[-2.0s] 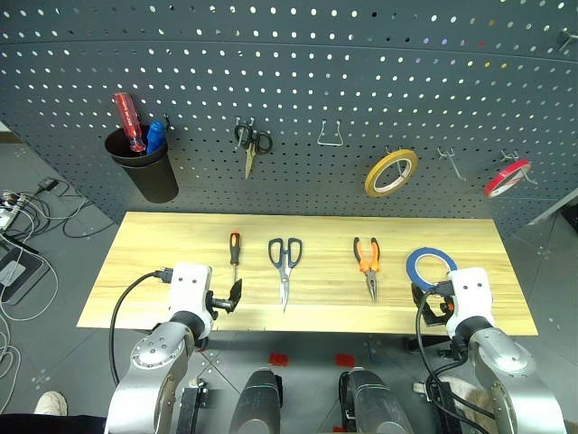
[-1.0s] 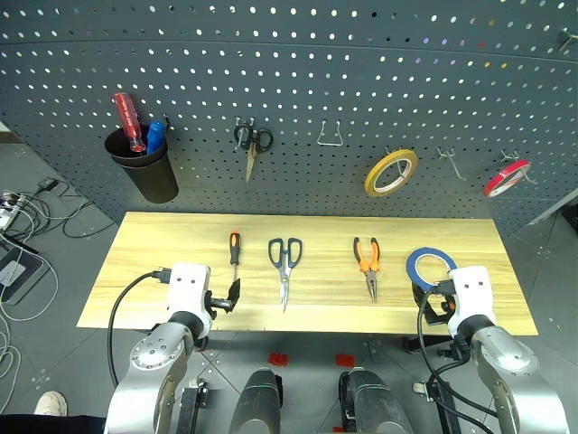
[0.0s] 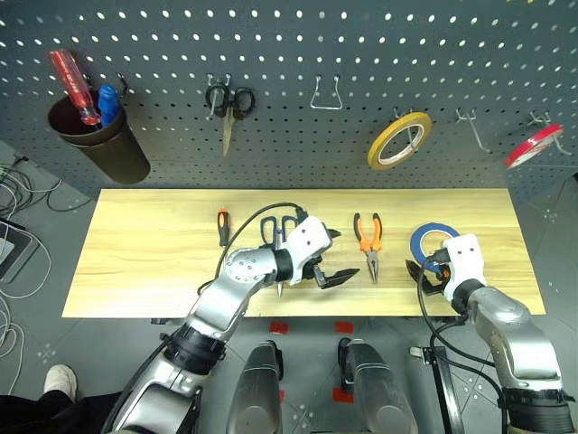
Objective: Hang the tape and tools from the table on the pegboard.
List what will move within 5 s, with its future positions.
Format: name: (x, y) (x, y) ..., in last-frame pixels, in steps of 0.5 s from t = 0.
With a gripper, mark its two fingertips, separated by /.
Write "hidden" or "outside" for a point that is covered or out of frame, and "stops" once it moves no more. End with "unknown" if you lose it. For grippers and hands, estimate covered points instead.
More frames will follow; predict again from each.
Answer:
blue tape roll: (436, 247) (438, 240) (440, 240) (446, 241) (478, 210) (466, 175) (443, 167) (451, 160) (460, 152) (469, 153) (466, 143)
orange-handled pliers: (369, 245) (371, 238) (371, 237) (371, 238) (368, 254) (367, 260) (367, 263) (367, 256) (368, 250) (368, 243) (368, 239)
blue-handled scissors: (280, 249) (278, 243) (277, 241) (276, 242) (280, 260) (281, 268) (282, 270) (280, 263) (279, 255) (278, 248) (276, 246)
orange and black screwdriver: (225, 245) (221, 240) (220, 239) (219, 240) (228, 255) (229, 259) (231, 263) (228, 257) (225, 251) (223, 245) (220, 243)
left gripper: (341, 234)/(360, 269) (360, 230)/(373, 269) (363, 226)/(376, 263) (365, 222)/(381, 261) (352, 211)/(375, 248) (377, 185)/(405, 222) (376, 192)/(400, 228) (346, 214)/(370, 248) (316, 237)/(341, 268) (293, 254)/(317, 283) (294, 244)/(319, 274)
right gripper: (406, 260)/(449, 251) (403, 252)/(446, 245) (415, 249)/(432, 245) (420, 252)/(429, 249) (436, 220)/(448, 215) (425, 187)/(440, 182) (405, 209)/(440, 199) (385, 221)/(420, 212) (366, 233)/(400, 224) (351, 242)/(382, 234) (358, 233)/(373, 231)

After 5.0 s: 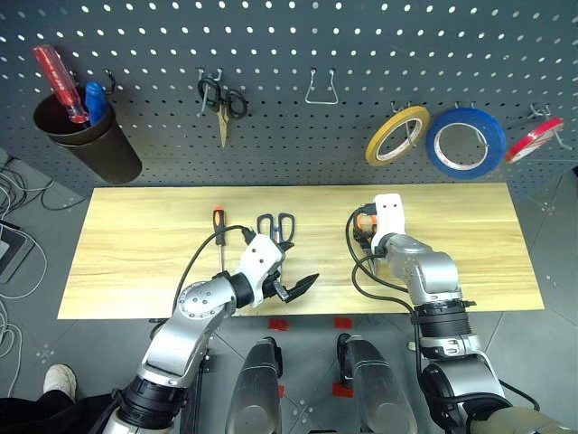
blue tape roll: (466, 143) (474, 142) (457, 162) (456, 185) (457, 189) (455, 188) (456, 188) (456, 188) (458, 189) (454, 172) (461, 154)
orange-handled pliers: (368, 239) (377, 241) (360, 208) (349, 113) (359, 86) (353, 90) (350, 102) (349, 129) (347, 130) (335, 114) (331, 89)
blue-handled scissors: (276, 246) (278, 245) (280, 258) (289, 269) (291, 269) (291, 269) (291, 269) (291, 269) (292, 269) (284, 262) (280, 250)
orange and black screwdriver: (220, 243) (221, 241) (228, 255) (239, 265) (242, 265) (241, 265) (242, 265) (242, 265) (243, 265) (234, 259) (226, 249)
left gripper: (294, 244)/(319, 274) (301, 241)/(327, 269) (284, 220)/(315, 248) (257, 166)/(298, 188) (269, 144)/(309, 162) (286, 150)/(325, 168) (282, 151)/(322, 169) (280, 153)/(320, 170) (279, 174)/(319, 185) (261, 251)/(314, 255) (249, 262)/(296, 265)
right gripper: (358, 233)/(373, 231) (365, 236)/(381, 231) (339, 201)/(369, 188) (323, 107)/(367, 88) (336, 78)/(380, 59) (331, 79)/(373, 63) (328, 86)/(372, 71) (326, 93)/(375, 84) (345, 128)/(391, 117) (350, 251)/(377, 221) (330, 276)/(350, 238)

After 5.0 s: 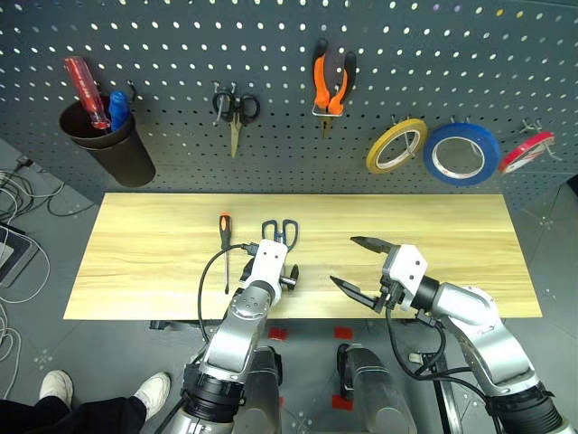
blue tape roll: (461, 154) (470, 144) (469, 143) (467, 153) (462, 166) (462, 162) (467, 155) (469, 151) (464, 149) stops
orange-handled pliers: (331, 89) (331, 74) (331, 73) (336, 86) (340, 104) (337, 99) (337, 88) (336, 82) (331, 81) stops
blue-handled scissors: (280, 250) (280, 244) (278, 239) (279, 241) (284, 250) (282, 247) (282, 242) (284, 238) (280, 245) (280, 253) (280, 253)
left gripper: (249, 262)/(296, 265) (258, 250)/(298, 252) (272, 243)/(281, 245) (258, 247)/(267, 250) (242, 241)/(270, 254) (236, 228)/(287, 255) (246, 237)/(283, 257) (273, 247)/(280, 251) (268, 250)/(275, 255) (269, 247)/(275, 253) (260, 240)/(284, 260)
right gripper: (330, 276)/(350, 238) (324, 274)/(344, 234) (323, 269)/(343, 231) (332, 255)/(357, 217) (337, 245)/(365, 209) (334, 246)/(363, 212) (333, 249)/(362, 216) (333, 250)/(363, 218) (333, 247)/(363, 214) stops

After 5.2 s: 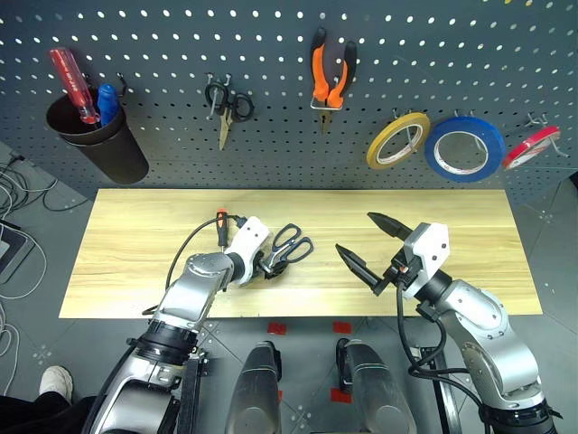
left gripper: (256, 238)/(288, 263) (256, 243)/(287, 273) (257, 253)/(279, 271) (267, 258)/(277, 265) (266, 253)/(275, 259) (252, 241)/(274, 258) (240, 240)/(281, 270) (248, 251)/(282, 274) (251, 254)/(277, 272) (257, 260)/(271, 270) (260, 261)/(267, 267)

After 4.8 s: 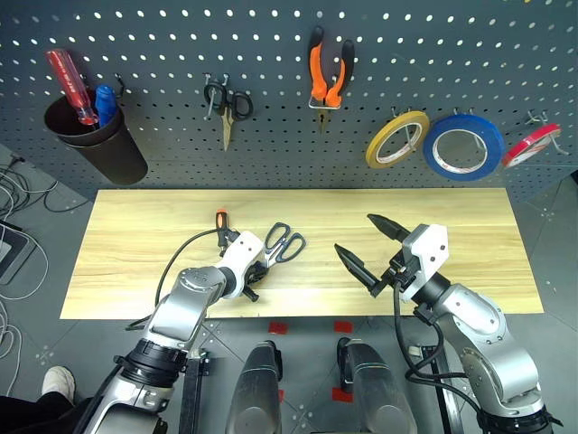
blue tape roll: (463, 147) (464, 147) (464, 147) (459, 156) (454, 170) (452, 177) (449, 179) (449, 178) (457, 167) (464, 156) (469, 149)
orange-handled pliers: (328, 80) (328, 80) (329, 80) (330, 92) (335, 110) (337, 119) (335, 123) (335, 121) (336, 105) (336, 89) (336, 78)
blue-handled scissors: (274, 254) (273, 245) (272, 235) (268, 231) (272, 193) (247, 165) (248, 166) (254, 151) (248, 140) (242, 129) (236, 120)
orange and black screwdriver: (222, 246) (223, 246) (223, 246) (225, 250) (232, 257) (234, 262) (234, 264) (233, 263) (230, 255) (228, 248) (224, 244)
left gripper: (260, 263)/(267, 269) (259, 255)/(267, 261) (258, 245)/(266, 251) (254, 242)/(261, 248) (256, 210)/(265, 215) (234, 185)/(244, 190) (230, 192)/(246, 199) (219, 199)/(256, 217) (212, 211)/(250, 223) (205, 223)/(245, 230) (210, 228)/(236, 231)
right gripper: (334, 243)/(368, 214) (331, 259)/(360, 225) (329, 278)/(354, 238) (337, 269)/(362, 230) (344, 242)/(376, 205) (349, 224)/(386, 190) (350, 221)/(387, 188) (348, 225)/(384, 192) (336, 233)/(368, 199) (323, 242)/(352, 206) (317, 245)/(344, 208)

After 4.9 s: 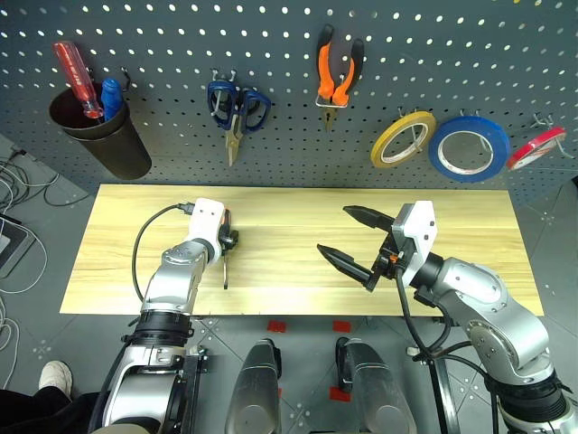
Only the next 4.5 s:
blue tape roll: (469, 149) (469, 148) (470, 151) (463, 169) (466, 179) (467, 181) (465, 180) stops
orange-handled pliers: (336, 79) (336, 77) (338, 80) (344, 105) (353, 117) (355, 118) (353, 118) stops
blue-handled scissors: (237, 120) (235, 118) (239, 119) (255, 136) (266, 144) (268, 146) (266, 146) stops
orange and black screwdriver: (225, 244) (220, 242) (217, 239) (193, 192) (157, 89) (133, 52) (133, 74) (138, 119) (141, 124) (141, 127)
left gripper: (208, 229)/(237, 231) (217, 227)/(232, 230) (220, 225)/(230, 230) (191, 171)/(206, 175) (149, 65)/(169, 69) (120, 17)/(141, 22) (117, 43)/(137, 46) (110, 74)/(148, 78) (112, 61)/(184, 78) (225, 165)/(274, 183)
right gripper: (317, 244)/(343, 207) (320, 247)/(346, 210) (323, 255)/(349, 216) (326, 255)/(351, 213) (325, 248)/(353, 207) (324, 242)/(354, 202) (326, 241)/(356, 202) (328, 241)/(359, 203) (331, 238)/(362, 201) (368, 234)/(407, 215)

